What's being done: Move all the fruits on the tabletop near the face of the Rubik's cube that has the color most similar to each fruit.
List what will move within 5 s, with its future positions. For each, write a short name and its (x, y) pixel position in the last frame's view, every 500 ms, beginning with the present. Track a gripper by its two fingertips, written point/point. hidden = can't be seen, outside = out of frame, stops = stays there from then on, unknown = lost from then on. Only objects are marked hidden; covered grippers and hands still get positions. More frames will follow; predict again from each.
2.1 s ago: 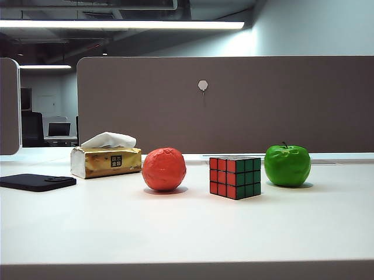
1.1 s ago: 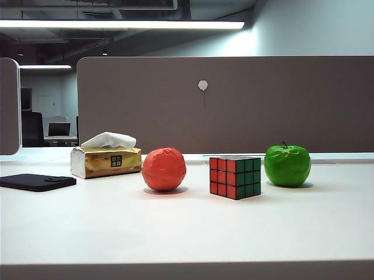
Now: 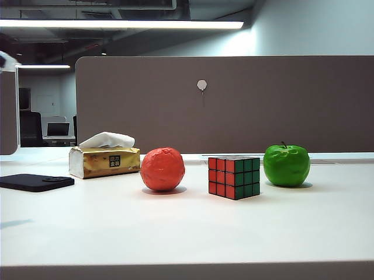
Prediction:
orange fruit: (163, 169) (163, 169) (163, 169) (163, 169) (163, 169) (163, 169) (164, 169) (168, 169) (173, 169) (196, 174) (199, 175)
robot's left gripper: (0, 61)/(0, 61) (38, 65)/(38, 65) (90, 72)/(90, 72) (122, 116)/(122, 116) (135, 152)/(135, 152) (138, 161)/(138, 161) (144, 169)/(144, 169) (154, 164)/(154, 164) (173, 167)/(173, 167) (195, 179)/(195, 179) (193, 181)/(193, 181)
robot's right gripper: outside outside outside (364, 14)/(364, 14) (368, 25)/(368, 25) (368, 25)/(368, 25) (368, 25)/(368, 25) (370, 30)/(370, 30) stops

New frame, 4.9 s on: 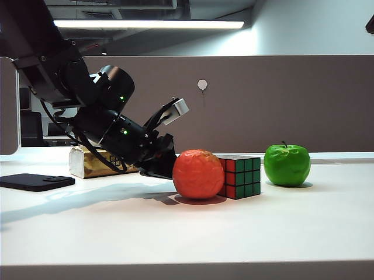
robot's left gripper: (193, 181)/(193, 181) (194, 171)/(194, 171) (189, 118)/(189, 118) (188, 115)/(188, 115) stops
robot's right gripper: (370, 30)/(370, 30) (371, 25)/(371, 25) (300, 52)/(300, 52) (286, 85)/(286, 85) (285, 117)/(285, 117) (281, 128)/(281, 128) (287, 138)/(287, 138) (275, 135)/(275, 135) (277, 156)/(277, 156) (281, 163)/(281, 163) (268, 162)/(268, 162)

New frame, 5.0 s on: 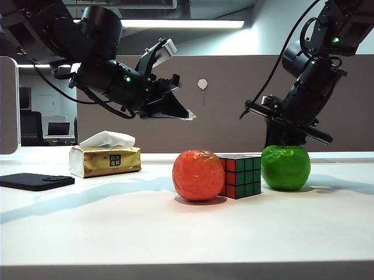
green apple: (286, 167) (286, 170) (287, 170) (289, 171) (294, 173) (296, 174) (297, 174) (278, 176) (271, 177) stops
robot's left gripper: (188, 115)/(188, 115) (188, 115)/(188, 115) (188, 115)/(188, 115) (188, 115)/(188, 115) (188, 115)/(188, 115) (188, 115)/(188, 115) (188, 115)/(188, 115) (188, 115)/(188, 115) (188, 115)/(188, 115) (181, 102)/(181, 102) (162, 81)/(162, 81)
robot's right gripper: (265, 161)/(265, 161) (271, 169)/(271, 169) (261, 141)/(261, 141) (264, 163)/(264, 163) (273, 172)/(273, 172) (281, 169)/(281, 169) (315, 163)/(315, 163) (309, 165)/(309, 165) (302, 163)/(302, 163) (285, 136)/(285, 136) (275, 101)/(275, 101)

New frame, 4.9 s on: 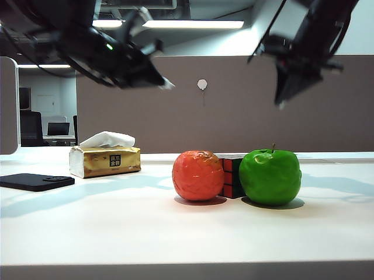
robot's left gripper: (165, 84)/(165, 84) (149, 72)/(149, 72) (141, 60)/(141, 60) (117, 40)/(117, 40) outside outside outside outside outside outside outside
robot's right gripper: (276, 106)/(276, 106) (276, 83)/(276, 83) (279, 65)/(279, 65) (297, 10)/(297, 10) outside outside outside outside outside outside outside

